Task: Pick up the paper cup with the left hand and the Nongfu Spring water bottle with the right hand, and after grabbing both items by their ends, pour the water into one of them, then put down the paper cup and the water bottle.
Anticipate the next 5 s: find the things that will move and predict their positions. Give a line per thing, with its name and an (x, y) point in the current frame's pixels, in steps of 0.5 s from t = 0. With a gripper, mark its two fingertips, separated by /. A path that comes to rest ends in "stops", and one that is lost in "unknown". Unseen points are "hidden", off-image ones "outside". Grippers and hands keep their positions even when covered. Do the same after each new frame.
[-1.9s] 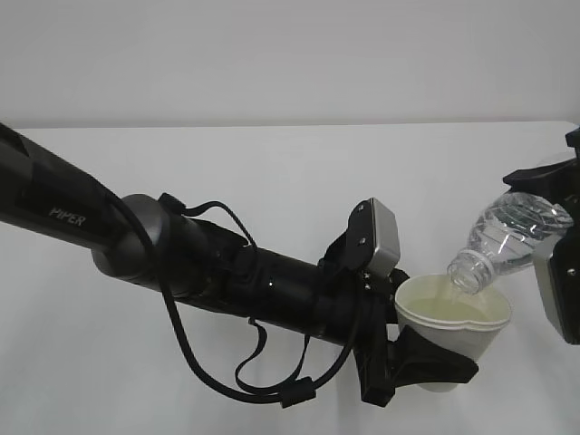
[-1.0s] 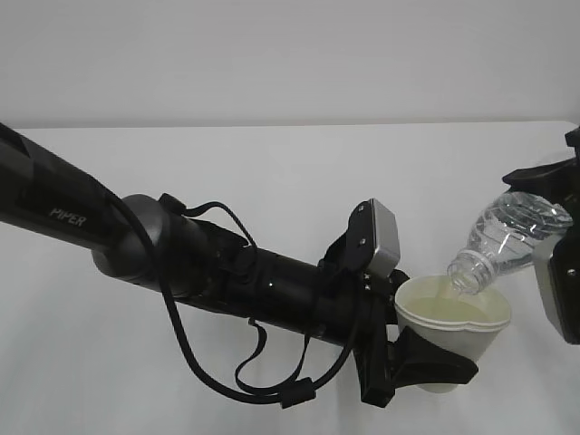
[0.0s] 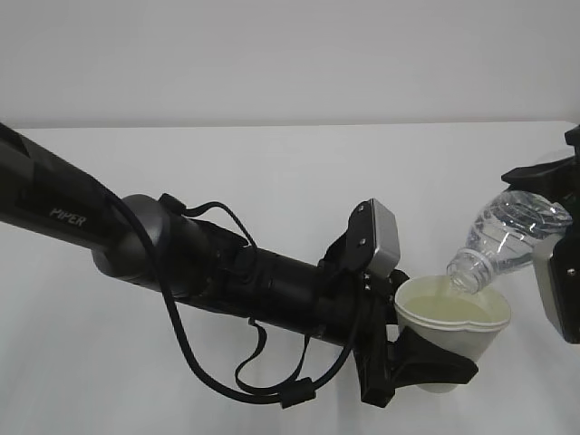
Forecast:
white paper cup: (449, 331) (451, 327) (450, 323) (447, 317) (445, 307) (434, 289) (410, 260) (384, 237) (365, 225) (359, 220) (353, 219)
clear water bottle with green label: (535, 216) (537, 209) (541, 205) (551, 180) (565, 143) (576, 113) (578, 90) (578, 82) (572, 91) (558, 113) (541, 141)
robot's left gripper: (463, 328)/(476, 366) (464, 325)/(477, 363) (463, 320)/(477, 358) (460, 318)/(474, 355) (457, 303)/(474, 337) (456, 296)/(474, 328) (425, 257)/(445, 281) (393, 238)/(413, 258) (373, 224)/(390, 244) (368, 220)/(386, 240) (356, 215)/(373, 233)
robot's right gripper: (519, 217)/(509, 179) (522, 213)/(514, 176) (527, 207)/(524, 169) (543, 184)/(551, 145) (561, 160)/outside (565, 130)/outside (569, 91)/outside (555, 92)/outside (548, 95)/outside (534, 112)/(569, 112) (501, 162)/(533, 161)

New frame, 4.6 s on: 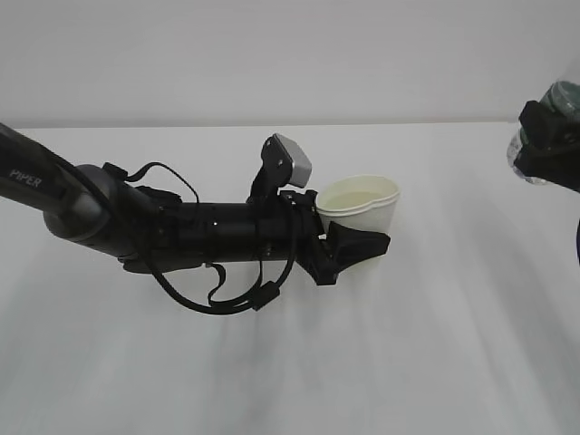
white paper cup: (358, 219) (352, 219) (346, 218) (348, 222) (348, 223) (349, 224) (349, 226) (349, 227) (347, 223) (329, 210) (302, 192)
clear water bottle with green label: (556, 116) (538, 144) (520, 172) (501, 175) (488, 176) (485, 183) (483, 188) (482, 190) stops
robot's left gripper: (368, 220)/(385, 239) (356, 215)/(373, 233) (356, 218)/(373, 238) (357, 222)/(373, 242) (358, 223)/(373, 242) (358, 223)/(373, 243) (358, 225)/(373, 245) (358, 225)/(373, 246) (357, 223)/(372, 242) (340, 208)/(356, 225) (311, 187)/(327, 201)
robot's right gripper: (531, 116)/(566, 116) (499, 167)/(531, 166) (482, 186)/(512, 185) (466, 188)/(495, 187) (457, 190)/(484, 189) (452, 194)/(478, 192) (452, 203)/(479, 201) (445, 203)/(486, 201) (452, 193)/(496, 190) (481, 215)/(529, 213) (488, 206)/(538, 202)

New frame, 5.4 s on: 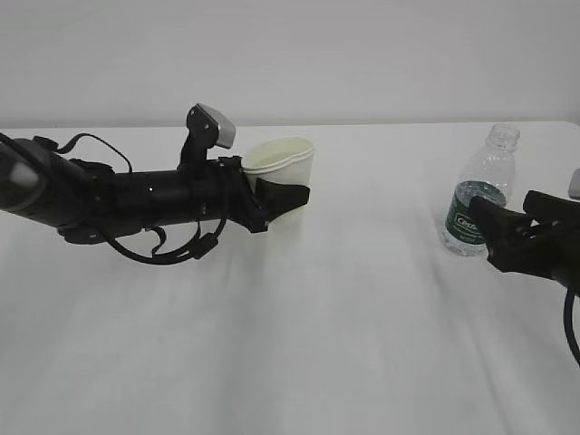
white paper cup: (280, 179) (234, 172) (188, 165) (153, 171) (143, 172) (130, 168) (109, 183) (101, 193) (98, 192) (100, 195) (102, 200)
robot's left gripper: (289, 179)/(305, 192) (253, 165)/(269, 176) (202, 166)/(218, 174) (161, 171)/(177, 176) (153, 175)/(170, 180) (141, 166)/(160, 171) (113, 186)/(135, 189) (105, 192)/(127, 196) (100, 191)/(123, 195) (101, 193)/(123, 197) (103, 202)/(125, 206)
robot's right gripper: (476, 208)/(524, 202) (468, 211)/(516, 204) (467, 212)/(515, 204) stops

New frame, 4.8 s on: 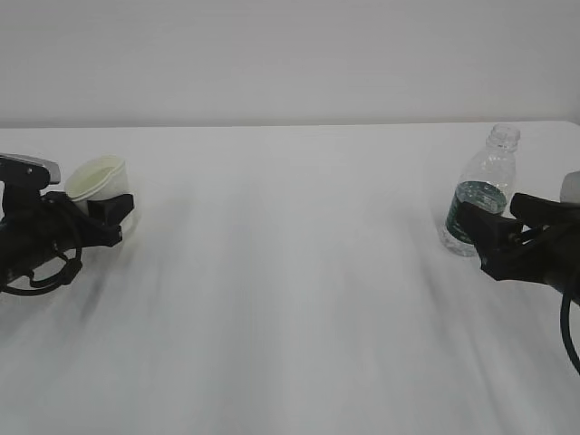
white paper cup: (101, 196) (102, 208) (103, 217) (104, 219) (105, 221) (104, 223) (107, 225) stops
robot's left gripper: (103, 194)/(125, 198) (105, 203)/(127, 208) (104, 216)/(127, 221) (108, 218)/(129, 223) (107, 224)/(140, 233) (105, 211)/(140, 221) (93, 228)/(130, 237) (90, 238)/(127, 246) (75, 253)/(114, 260) (57, 269)/(98, 277) (43, 272)/(86, 281)
robot's right gripper: (464, 214)/(510, 205) (463, 214)/(510, 205) (463, 214)/(510, 205) (463, 214)/(510, 205) (462, 217)/(508, 209) (462, 217)/(508, 209) (452, 222)/(497, 212) (448, 223)/(491, 215) (449, 204)/(493, 194) (434, 203)/(468, 192) (464, 179)/(510, 164)

